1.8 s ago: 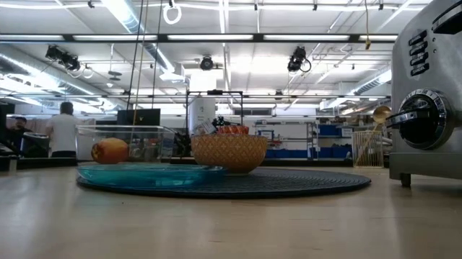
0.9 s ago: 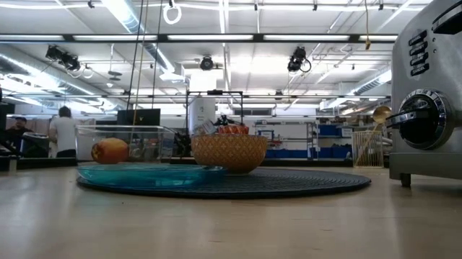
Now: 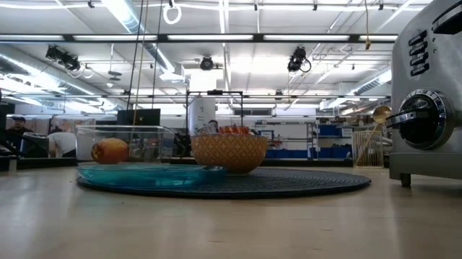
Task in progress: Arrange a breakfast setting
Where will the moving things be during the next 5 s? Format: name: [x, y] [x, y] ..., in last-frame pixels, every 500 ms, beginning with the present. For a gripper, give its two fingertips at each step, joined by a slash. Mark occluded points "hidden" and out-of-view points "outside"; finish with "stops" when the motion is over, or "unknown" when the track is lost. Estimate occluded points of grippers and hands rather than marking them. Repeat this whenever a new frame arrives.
slice of bread: hidden hidden hidden hidden [167, 80] [161, 116] [150, 150] [147, 167] [147, 173] stops
robot's left gripper: outside outside outside outside outside outside outside outside [126, 19]/[132, 7] [144, 22]/[151, 10] [210, 37]/[220, 27]
robot's right gripper: outside outside outside outside [201, 7]/[201, 7] [172, 115]/[171, 114] [162, 150]/[160, 146] [167, 159]/[159, 142] [197, 18]/[192, 20] outside outside

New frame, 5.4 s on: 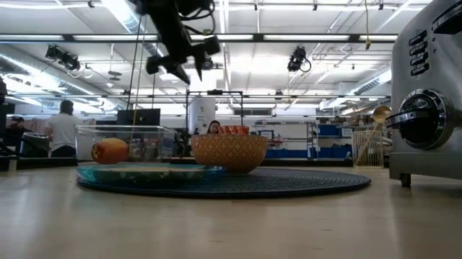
robot's left gripper: [190, 82]/[201, 78] [200, 86]/[210, 84] [223, 21]/[232, 10] outside outside outside outside outside outside stops
robot's right gripper: outside outside outside/[301, 9] [278, 19]/[284, 31] [268, 25]/[271, 34] [277, 31]/[274, 39] [280, 33]/[276, 39] [283, 32]/[280, 40] [283, 31]/[280, 40] [284, 28]/[281, 39] [292, 27]/[288, 40]

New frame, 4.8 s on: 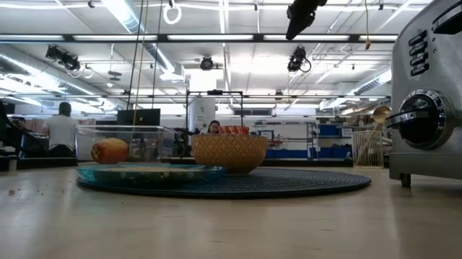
red-yellow apple: [110, 151] [110, 151] [110, 151] [110, 151] [110, 151] [110, 151] [110, 151] [113, 151] [119, 151] [124, 151] [125, 151]
robot's left gripper: outside outside outside outside outside [144, 90]/[162, 87] [101, 129]/[127, 132] [102, 133]/[126, 135] [113, 138]/[137, 138] [120, 130]/[143, 130] [114, 130]/[134, 130]
robot's right gripper: [292, 28]/[287, 41] [293, 26]/[288, 39] [293, 27]/[288, 40] [294, 24]/[289, 38] [304, 14]/[296, 31] outside outside outside/[306, 8] outside/[304, 8] outside/[299, 9] outside/[298, 11]

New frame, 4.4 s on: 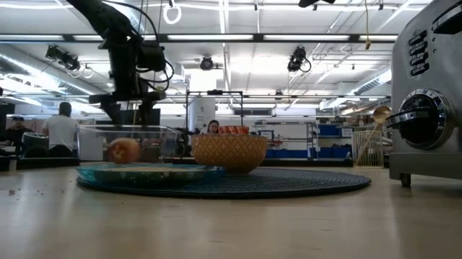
red-yellow apple: [123, 151] [125, 151] [126, 151] [126, 151] [121, 151] [115, 151] [106, 150] [110, 151] [114, 151] [113, 151] [152, 79]
robot's left gripper: [123, 129]/[146, 128] [113, 130]/[136, 130] [115, 130]/[133, 130] [115, 142]/[143, 142] [116, 148]/[144, 149] [111, 134]/[139, 135] [106, 133]/[133, 135] [101, 132]/[129, 135] [103, 146]/[130, 150] [104, 145]/[129, 148] [139, 94]/[160, 86]
robot's right gripper: outside/[300, 9] outside/[299, 10] outside/[298, 12] outside/[293, 11] outside/[290, 9] outside/[288, 9] outside/[286, 9] outside/[286, 11] outside/[286, 11] outside/[286, 11] outside

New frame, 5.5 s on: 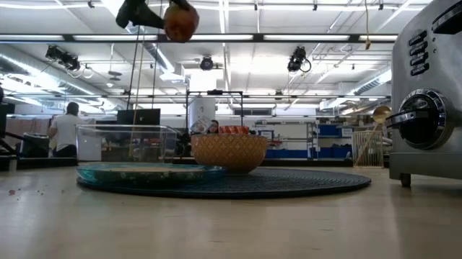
red-yellow apple: [181, 22] [169, 59] [157, 96] [170, 94] [173, 113] [186, 133] [191, 147] [191, 147] [187, 148] [183, 148] [182, 148]
robot's left gripper: [171, 25]/[188, 6] [157, 49]/[180, 38] [150, 96]/[164, 81] [165, 96]/[172, 83] [168, 112]/[176, 102] [179, 130]/[189, 124] [185, 142]/[196, 141] [185, 143]/[198, 142] [185, 145]/[197, 144] [173, 146]/[184, 143] [173, 147]/[184, 145]
robot's right gripper: outside outside [228, 26]/[230, 42] [218, 88]/[220, 93] [207, 85]/[211, 85] [213, 133]/[211, 129] [210, 149]/[207, 145] [209, 149]/[206, 145] [209, 148]/[206, 144] [208, 146]/[205, 143] [203, 144]/[200, 140]

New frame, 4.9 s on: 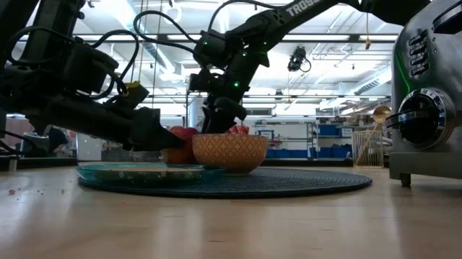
orange-red cup: [233, 147] [233, 147] [233, 147] [233, 147] [233, 147] [233, 147] [234, 147] [238, 140] [256, 111] [284, 104] [287, 116]
robot's left gripper: [173, 147]/[184, 145] [172, 148]/[183, 148] [163, 151]/[174, 152] [154, 152]/[162, 149] [156, 123]/[157, 102] [160, 85]/[155, 54] [165, 74]/[160, 39] [165, 79]/[160, 45] stops
robot's right gripper: [203, 144]/[201, 141] [203, 144]/[200, 140] [206, 146]/[203, 142] [212, 130]/[209, 127] [227, 82]/[229, 82] [223, 119]/[226, 119] [228, 134]/[230, 134] [229, 133]/[229, 133] [248, 88]/[248, 88] [278, 83]/[278, 83] [277, 83]/[277, 84]

